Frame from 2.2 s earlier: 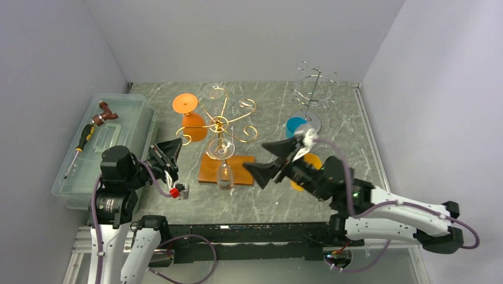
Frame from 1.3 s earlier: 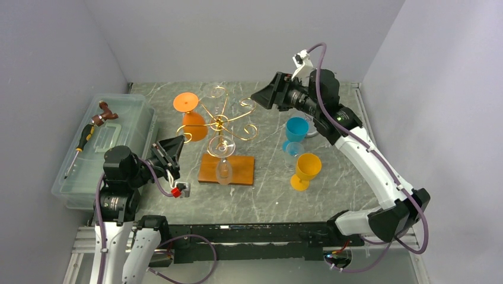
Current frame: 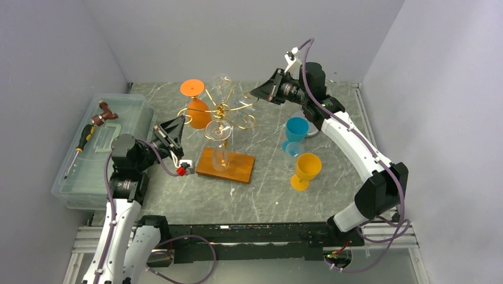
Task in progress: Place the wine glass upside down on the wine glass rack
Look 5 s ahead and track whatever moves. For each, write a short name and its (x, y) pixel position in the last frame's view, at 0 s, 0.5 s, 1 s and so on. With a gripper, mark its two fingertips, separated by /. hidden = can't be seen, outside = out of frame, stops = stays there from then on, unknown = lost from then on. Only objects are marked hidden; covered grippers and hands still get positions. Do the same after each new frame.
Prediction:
gold wire rack with wooden base: (222, 134) (223, 124) (223, 114) (220, 112) (219, 114) (218, 115) (219, 114) (219, 114) (221, 111) stops
orange goblet: (196, 104) (197, 96) (196, 85) (194, 84) (193, 88) (192, 89) (194, 87) (193, 87) (201, 77) (201, 75) (198, 78)
clear flute glass: (220, 146) (218, 140) (213, 128) (210, 124) (207, 128) (206, 130) (209, 127) (208, 127) (214, 117) stops
clear wine glass: (223, 91) (222, 83) (220, 74) (218, 72) (216, 74) (215, 75) (218, 73) (218, 73) (224, 69) stops
robot's left gripper: (185, 118)/(186, 119) (186, 111)/(186, 111) (183, 99)/(183, 100) (181, 93)/(181, 93) (182, 92)/(183, 103) (181, 91)/(184, 113) (167, 86)/(174, 109) (156, 80)/(170, 104) (157, 83)/(171, 107) stops
robot's right gripper: (251, 93)/(251, 93) (251, 84)/(251, 84) (247, 73)/(247, 73) (246, 73)/(246, 73) (239, 79)/(243, 79) (241, 79)/(245, 79) (244, 76)/(251, 76) (244, 76)/(257, 77) (246, 74)/(259, 76) (246, 72)/(259, 73) (257, 70)/(270, 72)

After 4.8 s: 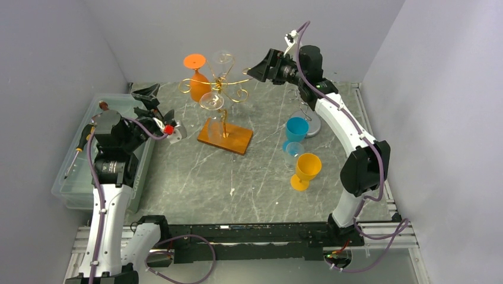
clear stemmed goblet: (251, 108) (251, 108) (251, 108) (251, 108) (249, 108) (247, 110) (245, 112) (244, 120) (244, 134) (234, 150) (211, 158)
robot's left gripper: (159, 85)/(173, 110) (158, 86)/(173, 111) (157, 88)/(172, 112) (159, 92)/(173, 117) (163, 100)/(174, 125) (163, 101)/(174, 126) (163, 102)/(173, 127) (165, 108)/(175, 134) (175, 134)/(188, 162) (190, 152)/(200, 177) (191, 155)/(200, 178)
robot's right gripper: (249, 72)/(262, 74) (273, 74)/(286, 77) (254, 113)/(269, 115) (244, 125)/(257, 128) (245, 106)/(256, 108) (241, 104)/(249, 105) (241, 104)/(242, 104) (245, 117)/(246, 117) (252, 138)/(252, 138) (242, 160)/(243, 160) (213, 166)/(214, 166)

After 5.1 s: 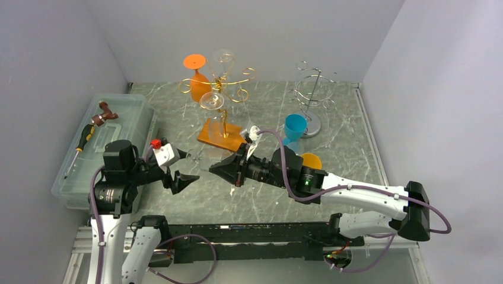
clear stemmed goblet: (206, 159) (202, 161) (197, 166) (193, 168) (193, 163) (203, 157) (227, 142) (258, 116) (256, 106) (252, 102) (247, 100)
robot's left gripper: (190, 155)/(199, 176) (192, 158)/(193, 159) (185, 152)/(186, 153) (185, 151)/(186, 152) (185, 146)/(186, 147) (186, 145)/(186, 146) (183, 130)/(189, 153) stops
robot's right gripper: (210, 167)/(211, 167) (202, 173)/(203, 172) (207, 189)/(220, 169) (204, 174)/(214, 157) (195, 182)/(202, 163) (193, 176)/(199, 163) (221, 162)/(231, 148) (250, 130)/(262, 119) (249, 119)/(261, 109) (247, 113)/(258, 103) (242, 109)/(252, 99)

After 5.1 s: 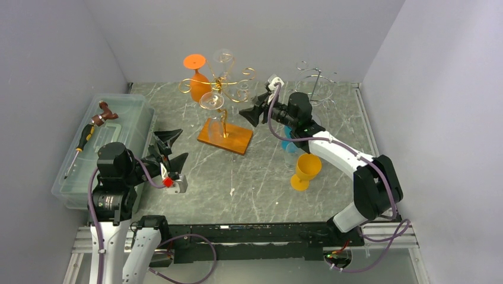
clear stemmed goblet: (246, 100) (241, 101) (240, 105) stops
robot's left gripper: (182, 130)/(188, 153) (182, 130)/(188, 152) (182, 130)/(188, 152) (182, 130)/(188, 152) (182, 130)/(188, 152) (182, 130)/(188, 152) (182, 130)/(188, 152) (182, 130)/(188, 152) (183, 130)/(188, 153) (174, 118)/(187, 139) (150, 73)/(175, 80)
robot's right gripper: (241, 110)/(251, 100) (236, 110)/(245, 99) (235, 112)/(244, 100) (234, 117)/(242, 104) (235, 119)/(244, 106) (237, 120)/(245, 107) (239, 118)/(249, 107) (238, 121)/(251, 106) (247, 120)/(263, 104) (264, 81)/(284, 73) (256, 53)/(272, 52)

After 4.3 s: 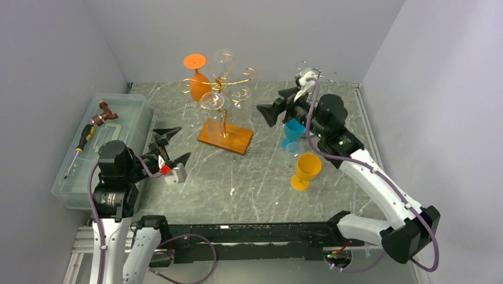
gold wire rack with wooden base: (222, 111) (222, 111) (222, 111) (222, 111) (222, 111) (222, 111) (222, 108) (222, 105) (222, 99) (222, 95) (222, 93)
orange goblet: (198, 78) (198, 78) (198, 78) (198, 78) (198, 78) (199, 78) (200, 76) (201, 71) (203, 64) (205, 58) (205, 57)
clear flute glass: (215, 116) (215, 116) (215, 116) (215, 116) (215, 116) (215, 117) (215, 114) (214, 110) (212, 103) (210, 96) (210, 95)
clear wine glass: (224, 70) (224, 70) (224, 70) (224, 70) (224, 70) (225, 69) (225, 67) (225, 64) (227, 59) (229, 55) (229, 54)
clear stemmed goblet: (241, 106) (241, 106) (241, 106) (241, 106) (242, 106) (242, 106) (242, 104) (241, 100) (239, 95) (237, 90) (237, 89)
robot's left gripper: (181, 128)/(190, 152) (152, 77)/(176, 90) (154, 85)/(173, 81) (171, 94)/(183, 87) (177, 94)/(186, 88) (186, 90)/(190, 87) (188, 89)/(189, 88) (188, 83)/(189, 81) (188, 73)/(189, 72) (187, 65)/(188, 64) (179, 67)/(187, 61)
robot's right gripper: (258, 105)/(278, 91) (261, 57)/(280, 54) (249, 61)/(261, 63) (246, 65)/(254, 67) (246, 70)/(250, 71) (246, 70)/(249, 71) (248, 70)/(249, 71) (248, 65)/(249, 66) (248, 60)/(249, 60) (247, 55)/(248, 56) (246, 51)/(257, 56)

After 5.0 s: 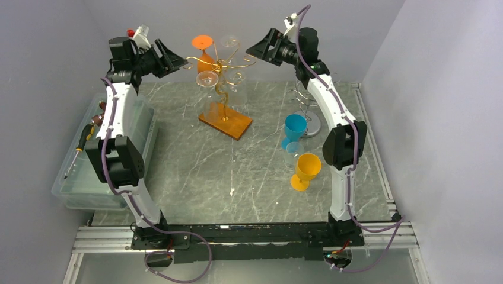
robot's left gripper: (178, 67)/(186, 62) (157, 72)/(171, 67) (154, 95)/(170, 93) (155, 99)/(171, 98) (157, 101)/(173, 100) (158, 102)/(173, 101) (159, 102)/(174, 101) (158, 105)/(174, 105) (158, 105)/(174, 105) (157, 105)/(173, 105) (158, 108)/(174, 112)
robot's right gripper: (248, 50)/(259, 56) (283, 53)/(300, 58) (290, 87)/(309, 89) (285, 91)/(298, 90) (290, 92)/(293, 92) (289, 93)/(292, 92) (282, 107)/(298, 102) (277, 154)/(290, 149) (280, 158)/(290, 153) (281, 159)/(285, 157) (275, 149)/(275, 149)

